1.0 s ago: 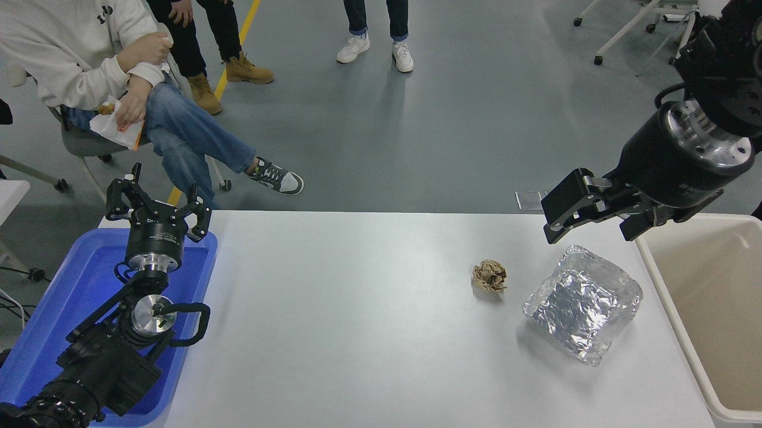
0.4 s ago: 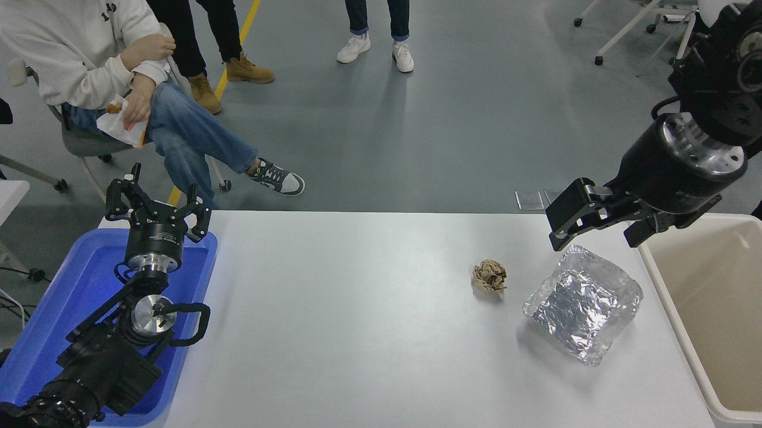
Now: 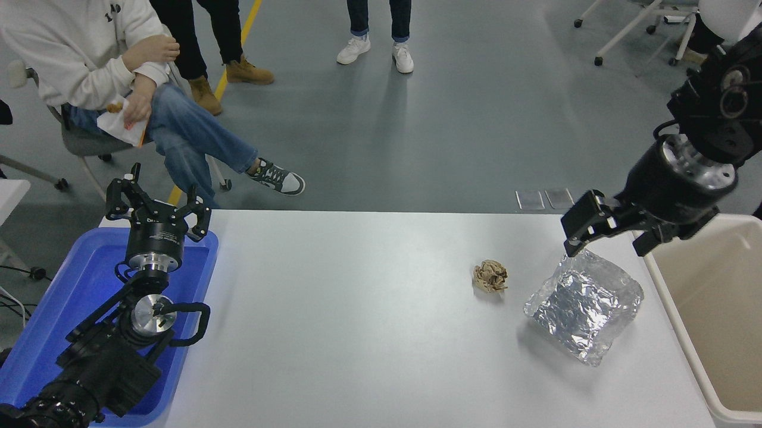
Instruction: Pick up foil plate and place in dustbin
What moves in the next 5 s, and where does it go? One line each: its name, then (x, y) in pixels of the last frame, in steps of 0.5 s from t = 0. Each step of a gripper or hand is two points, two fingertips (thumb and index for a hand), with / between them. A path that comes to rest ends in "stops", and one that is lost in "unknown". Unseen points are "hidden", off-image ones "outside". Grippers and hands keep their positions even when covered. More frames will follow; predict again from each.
silver foil plate: (582, 303) (582, 303) (582, 303) (582, 303) (582, 303) (582, 304) (596, 288) (641, 218) (691, 166) (743, 170) hidden
human hand on the left: (124, 108)/(124, 127) (126, 107)/(127, 126) (122, 108)/(123, 127) (114, 112)/(113, 130) (115, 111)/(113, 129) (120, 108)/(118, 127) (120, 108)/(118, 127) (118, 107)/(116, 126) (117, 108)/(114, 127) (117, 107)/(115, 126) (108, 108)/(104, 127)
human hand on the right: (171, 37)/(179, 45) (168, 30)/(175, 37) (166, 32)/(174, 39) (153, 26)/(168, 38) (139, 4)/(150, 6) outside outside outside (111, 1)/(122, 4) (108, 2)/(120, 5) (105, 11)/(119, 9)
robot's right gripper: (573, 249)/(638, 249) (622, 265)/(681, 276) (633, 310)/(688, 328) (608, 313)/(657, 336) (600, 323)/(622, 335) (606, 325)/(606, 325) (622, 304)/(622, 304) (675, 227)/(675, 227) (734, 163)/(734, 163) outside outside

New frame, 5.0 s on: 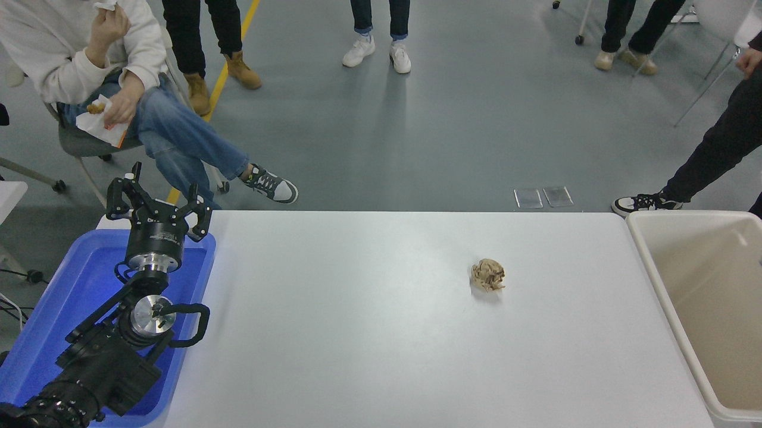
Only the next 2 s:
silver foil plate: hidden (741, 278) (709, 328) hidden hidden
human hand on the right: (104, 10)/(118, 7) (122, 35)/(137, 39) (154, 43)/(163, 49) (167, 45)/(174, 53) (167, 46)/(175, 54)
robot's right gripper: outside outside outside (708, 267)/(759, 297) (630, 223)/(687, 230)

